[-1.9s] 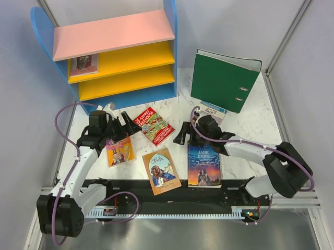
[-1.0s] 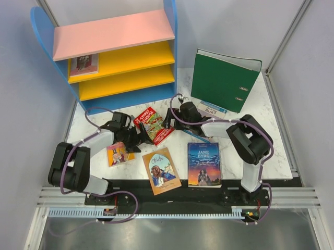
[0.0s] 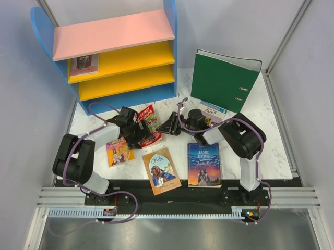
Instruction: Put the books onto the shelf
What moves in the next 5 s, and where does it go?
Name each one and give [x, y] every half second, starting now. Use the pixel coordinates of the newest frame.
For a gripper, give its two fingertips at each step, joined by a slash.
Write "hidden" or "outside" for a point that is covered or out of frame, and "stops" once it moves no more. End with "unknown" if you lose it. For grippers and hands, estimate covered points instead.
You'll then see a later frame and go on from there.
red Treehouse book: [149, 127] [151, 126] [153, 125] [153, 115] [152, 112] [151, 111] [154, 104] [161, 70] [158, 37] [152, 14] [154, 11]
robot's left gripper: [142, 147]/[154, 140] [141, 147]/[153, 140] [134, 136]/[146, 129] [136, 133]/[145, 127] [142, 129]/[146, 125] [144, 124]/[144, 124] [145, 119]/[145, 118] [150, 82]/[151, 82] [138, 47]/[139, 46] [142, 26]/[142, 25] [146, 22]/[147, 21]
robot's right gripper: [157, 130]/[160, 131] [156, 137]/[158, 138] [159, 134]/[160, 135] [158, 121]/[158, 122] [159, 121]/[159, 122] [157, 124]/[157, 124] [161, 130]/[166, 133] [176, 125]/[191, 126] [183, 127]/[200, 127] stops

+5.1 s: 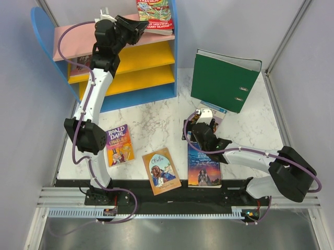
red Treehouse book: [155, 12] [154, 19] [152, 24] [150, 26] stops
robot's left gripper: [147, 24]/[148, 22] [148, 29]/[150, 22] [142, 33]/[149, 18] [143, 45]/[151, 30] [141, 52]/[150, 38] [145, 49]/[146, 47] [144, 47]/[144, 46] [144, 48]/[145, 46] [148, 132]/[156, 128] [146, 168]/[156, 163] [139, 178]/[151, 172]
robot's right gripper: [184, 128]/[201, 128] [184, 129]/[201, 128] [184, 129]/[201, 128] [184, 129]/[201, 128] [185, 129]/[202, 128] [185, 129]/[202, 128] [185, 129]/[202, 129] [185, 130]/[202, 129] [176, 137]/[192, 135] [167, 160]/[180, 158] [163, 165]/[173, 164]

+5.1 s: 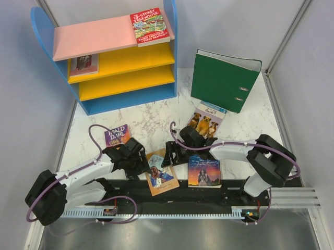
orange Othello book: [160, 172] [160, 172] [159, 172] [156, 172] [155, 168] [155, 166] [153, 146] [153, 131] [157, 127] [164, 122] [170, 119]
robot's left gripper: [140, 178]/[151, 172] [142, 178]/[154, 172] [142, 177]/[154, 172] [142, 176]/[155, 171] [142, 167]/[154, 161] [142, 164]/[154, 158] [136, 149]/[148, 143] [140, 140]/[151, 136] [149, 132]/[149, 132] [161, 128]/[161, 128] [162, 123]/[162, 123]
robot's right gripper: [162, 166]/[171, 164] [162, 164]/[170, 163] [161, 164]/[170, 163] [155, 163]/[161, 163] [157, 164]/[163, 163] [160, 164]/[160, 164] [163, 134]/[163, 134] [158, 132]/[158, 132] [162, 129]/[165, 129] [174, 122]/[177, 124] [177, 116]/[177, 116]

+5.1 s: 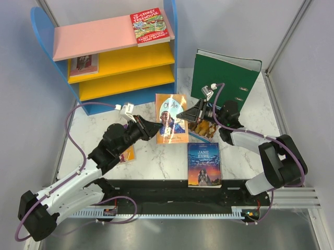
orange Othello book: [172, 119] [170, 111] [169, 101] [167, 92] [165, 58] [153, 18] [147, 8] [151, 11] [151, 16] [149, 22] [148, 25]
robot's left gripper: [161, 124]/[162, 124] [159, 126]/[163, 126] [162, 128]/[162, 128] [160, 119]/[160, 119] [162, 90]/[162, 90] [136, 29]/[136, 29] [143, 28]/[143, 28] [144, 29]/[144, 29] [145, 30]/[145, 28] [144, 33]/[145, 27] [142, 39]/[144, 30]
robot's right gripper: [178, 116]/[178, 116] [177, 108]/[177, 108] [176, 105]/[176, 105] [180, 108]/[182, 110] [189, 134]/[197, 135] [190, 143]/[201, 142] stops

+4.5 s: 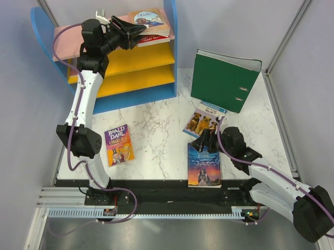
robot's left gripper: [144, 33]/[145, 27] [142, 39]/[144, 30] [140, 46]/[142, 37] [137, 54]/[141, 46] [130, 46]/[131, 44] [132, 49]/[133, 46] [132, 49]/[134, 47] [133, 45]/[134, 43] [136, 39]/[137, 37] [137, 40]/[140, 33] [138, 54]/[142, 45]

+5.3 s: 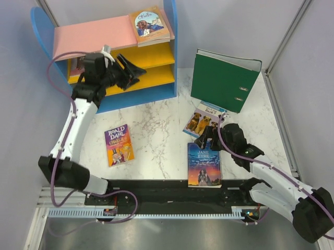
book with dogs on cover: [205, 122] [205, 122] [205, 122] [204, 121] [204, 119] [201, 118] [199, 118] [197, 119] [196, 119] [196, 119] [191, 117]
robot's left gripper: [139, 79]/[145, 71] [165, 131]/[174, 128] [184, 130]/[193, 128] [186, 132]/[194, 130] [186, 132]/[194, 130] [186, 132]/[195, 130] [183, 131]/[192, 130] [170, 122]/[181, 121] [177, 122]/[177, 122] [181, 122]/[181, 122] [181, 123]/[181, 123]
robot's right gripper: [195, 141]/[210, 141] [211, 133]/[225, 140] [208, 128]/[219, 136] [207, 125]/[214, 132] [207, 123]/[213, 129] [205, 125]/[209, 130] [202, 130]/[202, 130] [205, 118]/[205, 118] [204, 128]/[212, 133] [201, 123]/[208, 128] [196, 117]/[202, 121]

